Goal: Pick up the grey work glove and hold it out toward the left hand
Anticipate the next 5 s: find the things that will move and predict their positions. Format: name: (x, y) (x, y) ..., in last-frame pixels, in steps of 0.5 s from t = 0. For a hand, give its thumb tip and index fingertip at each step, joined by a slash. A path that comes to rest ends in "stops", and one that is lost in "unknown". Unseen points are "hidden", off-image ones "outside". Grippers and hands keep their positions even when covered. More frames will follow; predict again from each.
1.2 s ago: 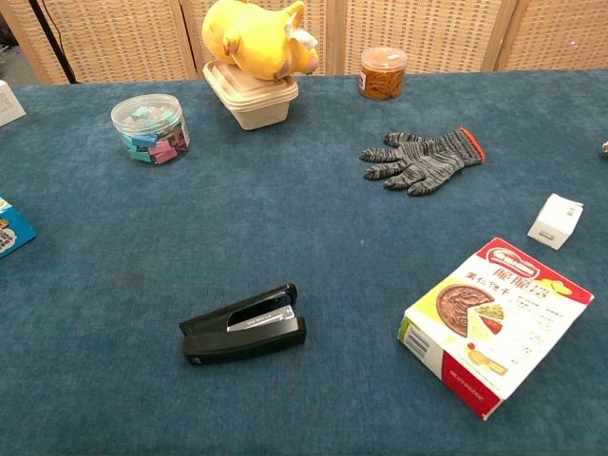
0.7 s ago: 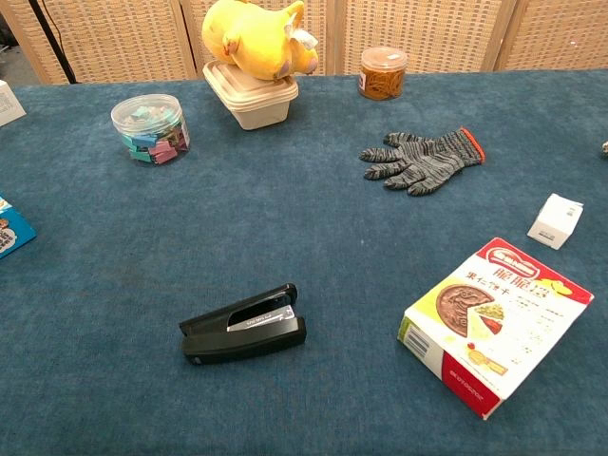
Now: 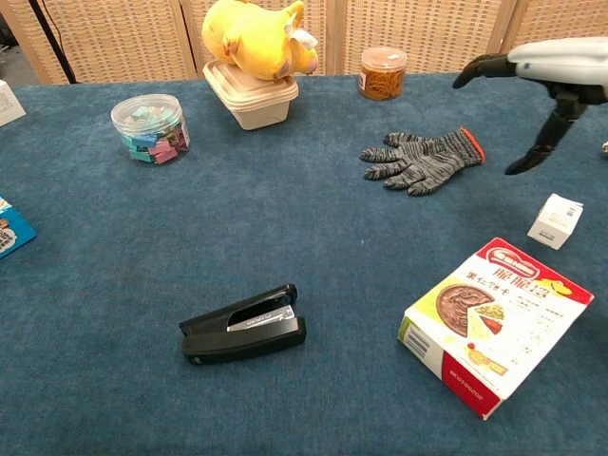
grey work glove: (425, 162) (425, 162) (425, 162) (425, 162) (424, 157) (395, 150) (357, 116) (389, 142) (413, 166) (419, 173) (419, 174)
right robot hand: (507, 172)/(455, 85) (442, 185)/(404, 122) (417, 192)/(390, 142) (407, 194)/(388, 151) (417, 177)/(395, 153) (377, 159)/(371, 138) (349, 96)/(350, 82) (388, 121)/(389, 106) (453, 119)/(437, 77) (486, 151)/(440, 72) (438, 190)/(380, 111)

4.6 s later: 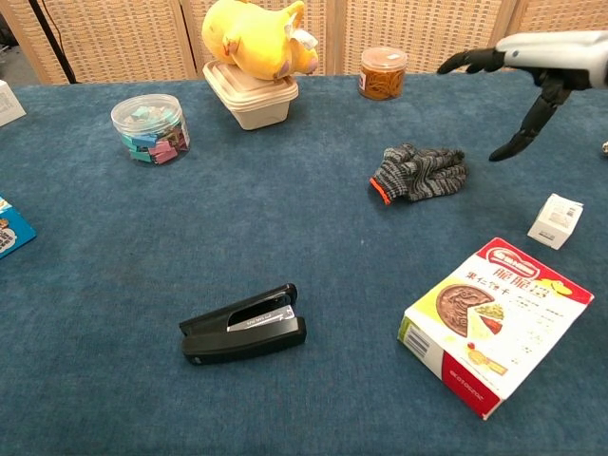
grey work glove: (419, 174) (419, 174) (419, 174) (418, 175) (416, 172) (390, 165) (330, 153) (270, 174) (279, 162) (284, 152) (285, 151)
right robot hand: (491, 159)/(439, 72) (425, 198)/(366, 121) (433, 208)/(379, 140) (427, 199)/(400, 156) (413, 180)/(402, 154) (380, 169)/(373, 145) (317, 153)/(313, 129) (255, 173)/(258, 148) (265, 163)/(269, 137) (272, 153)/(275, 127) (268, 151)/(273, 125)
left robot hand: outside outside outside outside outside outside (0, 185)/(93, 64) (53, 224)/(166, 97) (60, 241)/(175, 117) (72, 244)/(185, 123) (104, 246)/(221, 120)

